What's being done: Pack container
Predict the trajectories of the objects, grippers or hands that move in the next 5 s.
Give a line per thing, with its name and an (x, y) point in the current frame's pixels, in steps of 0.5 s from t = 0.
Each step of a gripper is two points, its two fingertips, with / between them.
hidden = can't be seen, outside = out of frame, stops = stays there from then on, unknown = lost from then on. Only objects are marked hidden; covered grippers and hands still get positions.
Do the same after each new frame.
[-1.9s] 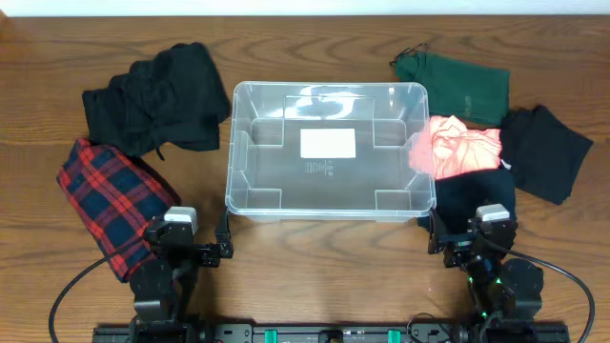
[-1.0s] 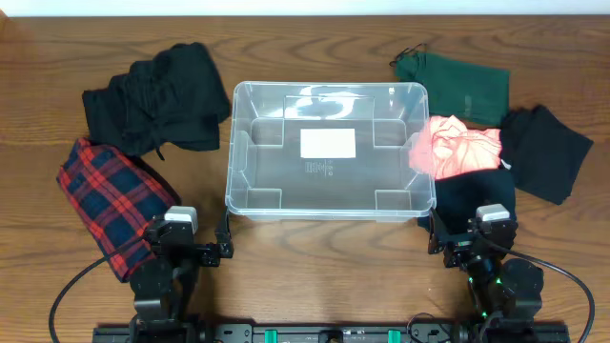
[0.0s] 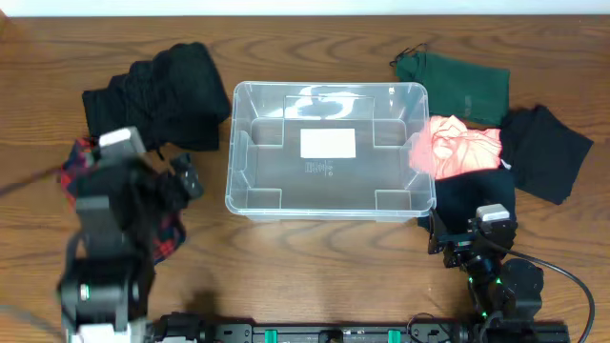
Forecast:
red and navy plaid garment: (121, 208) (121, 208) (121, 208) (122, 207) (123, 207) (125, 189) (138, 131) (262, 84) (376, 121) (403, 118) (372, 140)
robot's left gripper: (130, 169)/(186, 153) (81, 204)/(116, 165) (70, 240)/(90, 197) (80, 248)/(98, 208) (100, 230)/(111, 197) (109, 210)/(110, 207) (99, 150)/(100, 147) (245, 91)/(248, 93) (359, 117)/(362, 117) (388, 116)/(392, 115) (360, 149)/(364, 147)

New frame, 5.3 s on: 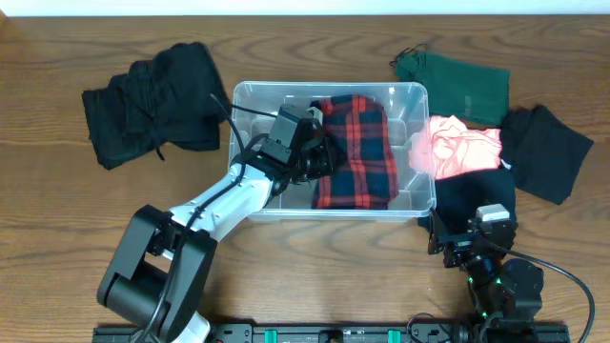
large black garment: (158, 105) (158, 105) (158, 105) (158, 105) (158, 105) (158, 105) (168, 96) (178, 90) (157, 98) (192, 106) (277, 112)
robot's left gripper: (337, 159)/(341, 157) (310, 165)/(331, 164) (282, 121)/(308, 119) (127, 112)/(156, 91) (78, 167)/(101, 136) (95, 165)/(106, 137) (116, 140)/(129, 121) (138, 135)/(139, 134) (114, 88)/(115, 87) (115, 52)/(115, 52) (274, 34)/(274, 35)

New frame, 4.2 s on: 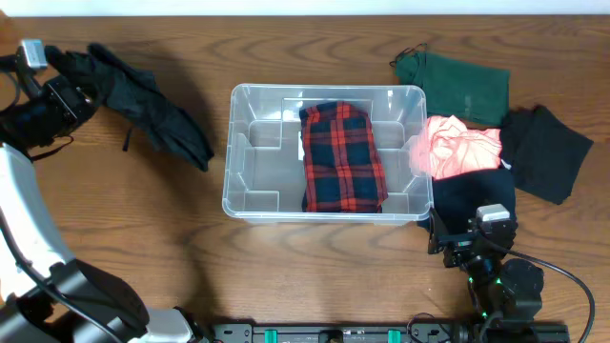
red and navy plaid garment: (343, 158) (343, 158) (343, 158) (343, 159) (340, 164) (337, 169) (335, 171) (336, 171) (344, 171) (347, 171) (350, 170)
large black garment: (141, 103) (226, 109) (311, 114) (375, 122) (355, 138) (334, 154) (322, 162) (326, 163) (333, 162) (336, 162) (340, 162)
clear plastic bin: (327, 152) (327, 152) (327, 152) (326, 153) (324, 158) (321, 162) (320, 164) (320, 164) (328, 164) (331, 163) (334, 163)
robot's left gripper: (108, 80)/(108, 79) (148, 15)/(149, 15) (345, 63)/(345, 64) (368, 93)/(368, 93) (327, 142)/(328, 142) (258, 162)/(280, 166) (261, 113)/(299, 120) (305, 164)/(334, 171) (312, 166)/(339, 172) (361, 150)/(388, 165) (325, 164)/(354, 177)

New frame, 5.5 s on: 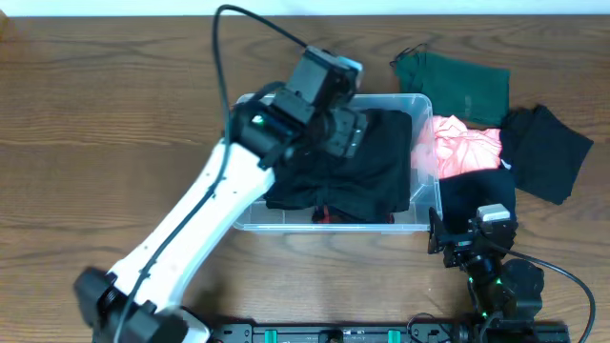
red and navy plaid garment: (352, 170) (352, 170) (348, 173) (345, 176) (344, 176) (343, 176) (343, 176) (343, 176) (343, 176) (337, 174) (331, 170)
large black garment: (341, 162) (341, 163) (337, 167) (333, 170) (331, 170) (328, 170) (327, 171) (327, 171) (327, 171) (322, 168) (316, 164)
clear plastic bin: (335, 163) (335, 163) (332, 166) (328, 170) (328, 170) (328, 170) (328, 170) (328, 170) (328, 170) (322, 167) (314, 163)
robot's left gripper: (326, 111)/(363, 127) (341, 137)/(371, 153) (325, 139)/(357, 152) (344, 175)/(377, 192) (348, 193)/(379, 209) (309, 144)/(347, 152) (234, 134)/(277, 135) (223, 144)/(261, 145) (221, 151)/(243, 152) (223, 134)/(231, 134) (208, 112)/(212, 112)

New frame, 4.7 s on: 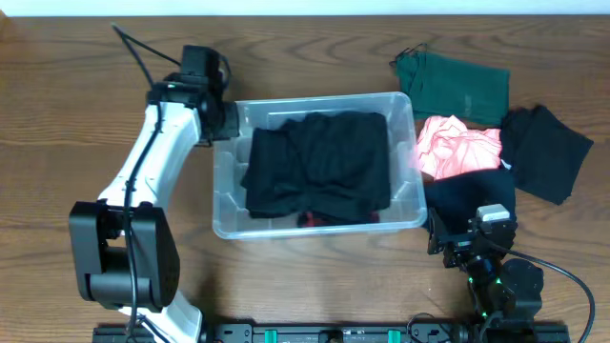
red and navy plaid garment: (334, 172) (328, 169) (323, 166) stops
large black garment: (318, 166) (314, 163) (309, 160) stops
clear plastic bin: (317, 165) (311, 162) (305, 158) stops
robot's left gripper: (215, 126)/(220, 126) (209, 107)/(214, 107) (191, 115)/(229, 111) (133, 111)/(187, 99) (124, 139)/(181, 125) stops
robot's right gripper: (431, 208)/(481, 203) (431, 208)/(482, 203) (431, 208)/(481, 203) (431, 208)/(482, 203) (419, 209)/(461, 203) (426, 187)/(468, 192) (454, 128)/(497, 147) (570, 143)/(594, 181) (575, 150)/(590, 182) (567, 162)/(579, 189) (555, 174)/(558, 180)

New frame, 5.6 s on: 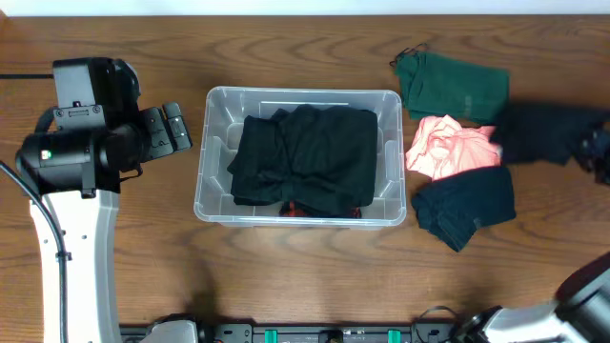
small black garment with white tag: (547, 132) (426, 133) (305, 133) (258, 137) (262, 142) stops
green garment: (453, 88) (453, 88) (453, 88) (453, 88) (453, 88) (453, 88) (453, 88) (452, 88) (450, 88) (433, 73) (393, 62)
robot's right gripper: (564, 127)/(564, 128) (409, 84)/(409, 84) (277, 118)/(278, 118) (284, 152)/(288, 152) (367, 117)/(397, 118) (514, 130)/(544, 149) (514, 102)/(527, 126) (487, 97)/(498, 121) (488, 116)/(488, 116) (497, 31)/(497, 31) (338, 51)/(338, 51)

